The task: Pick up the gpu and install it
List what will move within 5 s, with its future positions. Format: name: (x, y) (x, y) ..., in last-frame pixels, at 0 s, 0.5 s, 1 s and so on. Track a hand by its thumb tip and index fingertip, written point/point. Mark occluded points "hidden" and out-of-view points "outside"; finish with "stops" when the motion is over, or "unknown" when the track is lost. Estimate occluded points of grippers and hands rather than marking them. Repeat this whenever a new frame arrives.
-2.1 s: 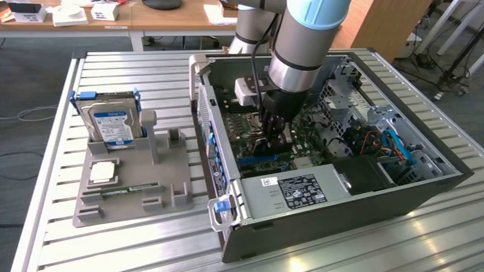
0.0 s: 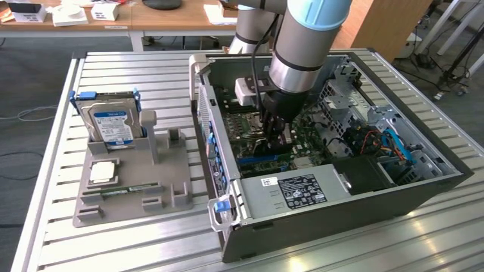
human hand: outside outside outside outside outside outside outside outside outside (473, 60)/(469, 63) (453, 65)/(449, 69)

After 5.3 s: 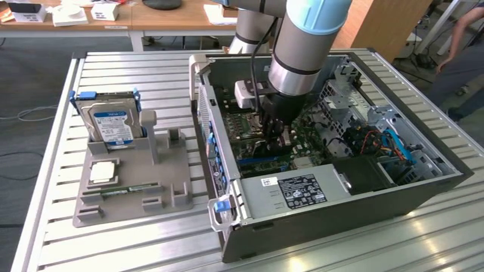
human hand: (441, 69)/(437, 73) (441, 69)/(437, 73) (441, 69)/(437, 73) (441, 69)/(437, 73) (442, 68)/(438, 72) (448, 64)/(444, 67) (449, 63)/(445, 66) (449, 63)/(445, 66) (450, 62)/(445, 66) (458, 53)/(454, 57) (471, 39)/(467, 43)

